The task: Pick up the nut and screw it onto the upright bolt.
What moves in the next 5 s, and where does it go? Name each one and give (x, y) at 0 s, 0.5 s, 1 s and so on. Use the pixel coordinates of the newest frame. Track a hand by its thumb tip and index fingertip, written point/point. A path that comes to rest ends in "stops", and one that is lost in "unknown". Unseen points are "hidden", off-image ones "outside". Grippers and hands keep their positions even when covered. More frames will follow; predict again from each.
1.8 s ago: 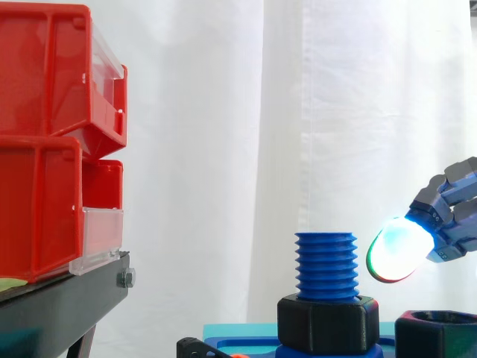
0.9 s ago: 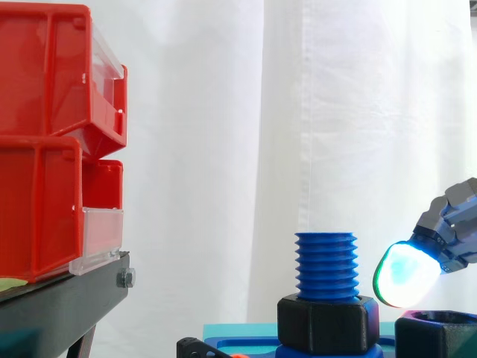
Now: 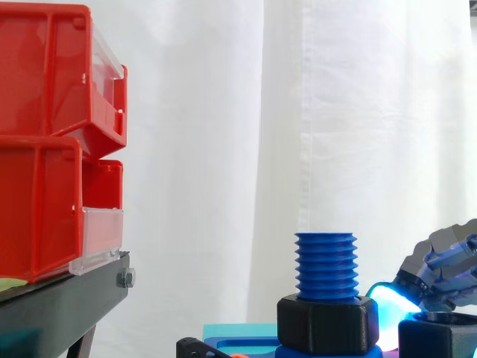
black hex nut: (446, 339) (448, 339) (449, 339) (449, 339) (447, 336) (442, 287) (439, 175) (353, 73) (329, 121) (337, 160) (340, 183)
five-fingered robot hand: (476, 357)/(373, 343) (476, 355)/(382, 342) (476, 352)/(391, 341) (476, 349)/(395, 340) (476, 342)/(394, 337) (472, 283)/(392, 297) (462, 154)/(391, 204) (380, 37)/(304, 119) (357, 87)/(278, 163) (365, 132)/(284, 197) (369, 158)/(286, 216)

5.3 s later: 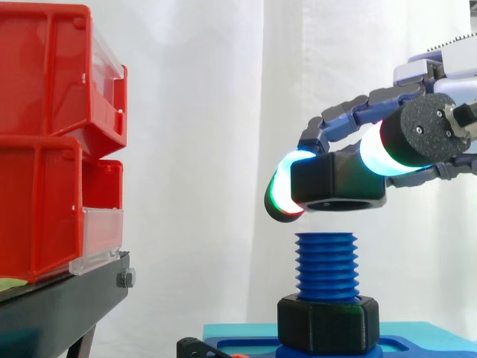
black hex nut: (338, 181) (326, 186) (328, 194) (329, 200) (328, 203) (329, 205) (330, 206) (332, 211) (330, 209) (326, 199) (326, 197)
five-fingered robot hand: (367, 157)/(284, 214) (358, 161)/(268, 219) (359, 169)/(269, 224) (360, 177)/(270, 230) (359, 180)/(270, 232) (360, 182)/(270, 234) (363, 184)/(270, 236) (367, 194)/(272, 244) (366, 191)/(271, 242) (363, 178)/(264, 232) (363, 176)/(263, 231)

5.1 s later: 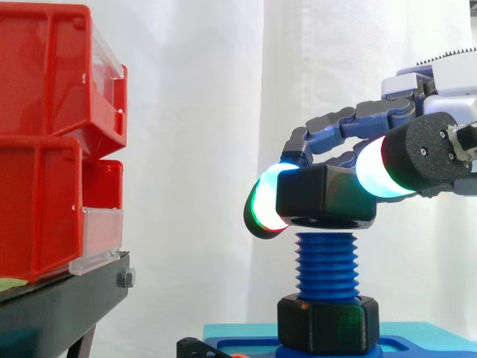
black hex nut: (326, 197) (327, 198) (329, 201) (328, 205) (327, 208) (328, 216) stops
five-fingered robot hand: (363, 175)/(262, 230) (364, 177)/(262, 230) (366, 181)/(261, 232) (365, 186)/(262, 234) (364, 191)/(263, 235) (365, 200)/(267, 245) (365, 202)/(269, 251) (366, 202)/(270, 254) (367, 202)/(270, 255) (364, 193)/(259, 253) (358, 167)/(254, 243)

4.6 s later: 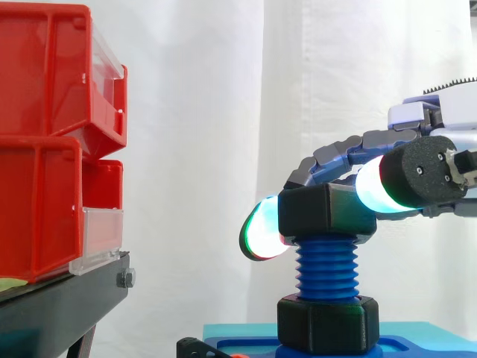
black hex nut: (327, 214) (328, 218) (330, 222) (331, 227) (327, 219) stops
five-fingered robot hand: (363, 191)/(256, 253) (357, 161)/(253, 240) (351, 130)/(250, 227) (345, 100)/(247, 215) (345, 119)/(252, 225) (344, 138)/(268, 238) (334, 105)/(253, 211) (328, 58)/(230, 180) (338, 20)/(223, 181) (348, 46)/(233, 205) (352, 70)/(247, 219)

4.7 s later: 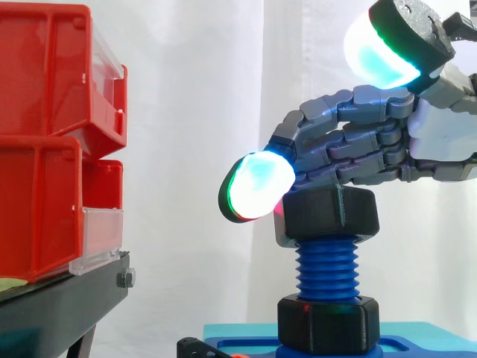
black hex nut: (326, 216) (325, 221) (324, 226) stops
five-fingered robot hand: (353, 56)/(236, 214) (352, 79)/(254, 223) (351, 103)/(272, 232) (345, 100)/(261, 229) (335, 81)/(232, 217) (328, 69)/(210, 212) (337, 85)/(217, 232) (342, 112)/(228, 246) (341, 136)/(247, 255) (338, 151)/(272, 263) (329, 125)/(238, 230)

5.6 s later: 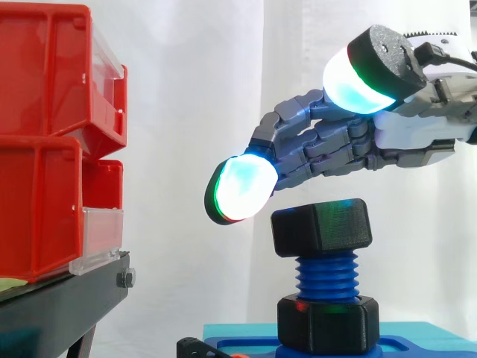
black hex nut: (321, 227) (325, 227) (327, 227) (326, 227) (326, 227) (326, 227) (330, 229) (332, 231) stops
five-fingered robot hand: (331, 87)/(223, 216) (333, 96)/(243, 228) (334, 106)/(265, 237) (330, 108)/(279, 231) (322, 87)/(232, 207) (320, 83)/(209, 216) (329, 108)/(227, 244) (332, 123)/(253, 257) (329, 125)/(276, 256) (325, 107)/(255, 234) (322, 87)/(222, 210)

